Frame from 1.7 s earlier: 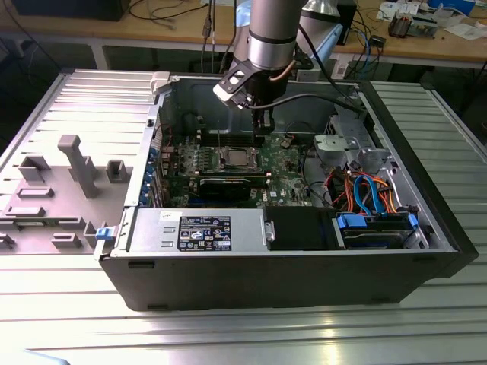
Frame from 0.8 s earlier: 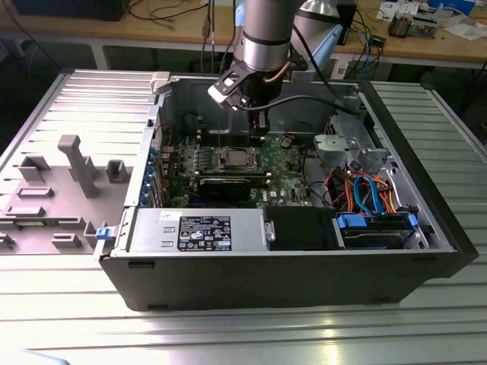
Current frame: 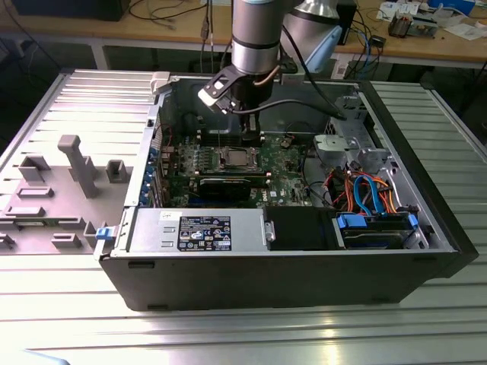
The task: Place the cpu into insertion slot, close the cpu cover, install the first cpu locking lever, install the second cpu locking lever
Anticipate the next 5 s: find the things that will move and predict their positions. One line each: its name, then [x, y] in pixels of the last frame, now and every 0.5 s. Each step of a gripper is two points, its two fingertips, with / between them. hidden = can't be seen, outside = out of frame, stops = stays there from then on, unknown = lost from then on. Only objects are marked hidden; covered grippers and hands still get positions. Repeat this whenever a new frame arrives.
metal CPU socket cover: [227, 157] [227, 157] [227, 157] [227, 157] [227, 157] [227, 157] [227, 157] [227, 157] [231, 157] [237, 158] [237, 158]
gripper: [245, 145]/[245, 145] [241, 146]/[241, 146] [237, 148]/[237, 147] [233, 149]/[233, 149] [230, 152]/[230, 152] [228, 155]/[228, 155] [228, 157]/[228, 156] [228, 155]/[228, 155] [234, 155]/[234, 154] stops

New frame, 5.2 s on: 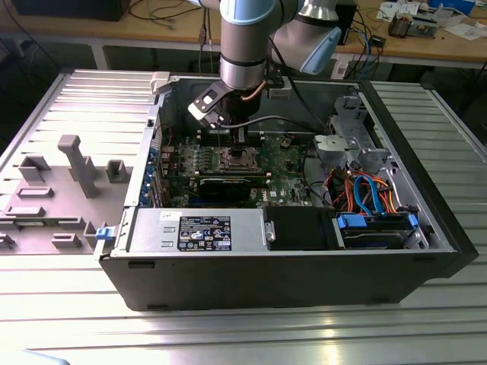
gripper: [236, 155]/[236, 155] [236, 155]/[236, 155] [236, 153]/[236, 153] [236, 150]/[236, 150] [236, 148]/[236, 148] [237, 145]/[237, 145] [237, 142]/[237, 142] [237, 140]/[237, 139] stops

